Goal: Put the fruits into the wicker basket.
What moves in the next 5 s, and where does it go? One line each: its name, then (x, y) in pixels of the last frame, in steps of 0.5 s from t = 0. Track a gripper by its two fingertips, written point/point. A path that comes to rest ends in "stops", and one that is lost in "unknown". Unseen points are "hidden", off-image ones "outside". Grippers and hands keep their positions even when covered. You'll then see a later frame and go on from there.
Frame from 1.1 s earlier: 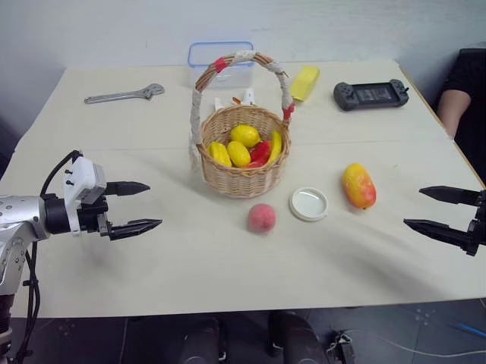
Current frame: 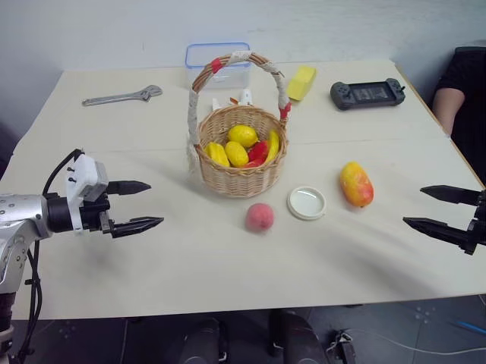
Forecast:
white round lid: (307, 203) (303, 202) (303, 202) (339, 213) (383, 227) (417, 238) (416, 239) (422, 240) stops
pink peach: (260, 217) (256, 217) (256, 217) (257, 217) (257, 216) (258, 216) (260, 217) (267, 219) (267, 200) (257, 148) (258, 144)
left gripper: (152, 187)/(164, 219) (212, 192)/(209, 237) (223, 193)/(219, 239) (232, 192)/(227, 237) (242, 191)/(238, 234) (252, 190)/(249, 232) (261, 196)/(260, 232) (274, 203)/(274, 236) (275, 186)/(276, 209) (263, 136)/(272, 150) (265, 140)/(270, 170)
right gripper: (420, 190)/(402, 219) (317, 184)/(312, 221) (304, 207)/(302, 224) (339, 219)/(336, 230) (386, 230)/(381, 240) (413, 228)/(407, 244) (366, 183)/(364, 231) (340, 188)/(341, 239) (340, 189)/(339, 238) (338, 184)/(333, 229) (380, 185)/(364, 216)

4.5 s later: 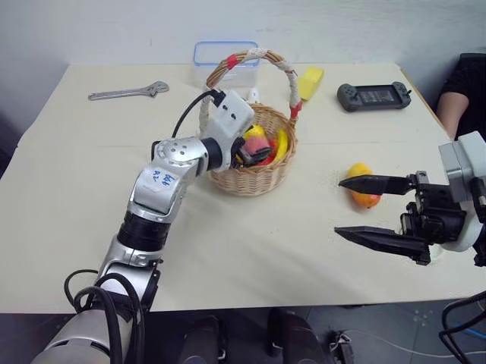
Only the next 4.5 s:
white round lid: (421, 240) (420, 240) (419, 240) (418, 240) (415, 236) hidden (409, 233) (404, 231) (404, 231) (415, 235)
pink peach: (257, 148) (258, 144) (258, 140) (257, 139) (251, 139) hidden hidden (239, 135) (246, 133) (296, 129)
yellow-red mango: (363, 185) (361, 185) (360, 184) (358, 182) (349, 171) (259, 136) (232, 139) (226, 150) (231, 144) (267, 131)
wicker basket: (249, 135) (247, 135) (245, 135) (244, 135) (238, 134) (233, 133) (229, 133) (225, 133) (233, 128) (286, 121)
left gripper: (263, 136)/(272, 150) (265, 140)/(270, 170) (268, 143)/(268, 190) (268, 140)/(270, 186) (252, 130)/(257, 174) (199, 118)/(214, 157) (195, 115)/(213, 153) (201, 114)/(220, 154) (204, 113)/(223, 152) (221, 115)/(237, 155)
right gripper: (338, 184)/(333, 229) (380, 185)/(364, 216) (423, 186)/(394, 202) (381, 174)/(355, 181) (360, 171)/(339, 178) (270, 133)/(252, 147) (269, 118)/(248, 134) (294, 105)/(270, 119) (284, 96)/(269, 103) (342, 96)/(332, 102)

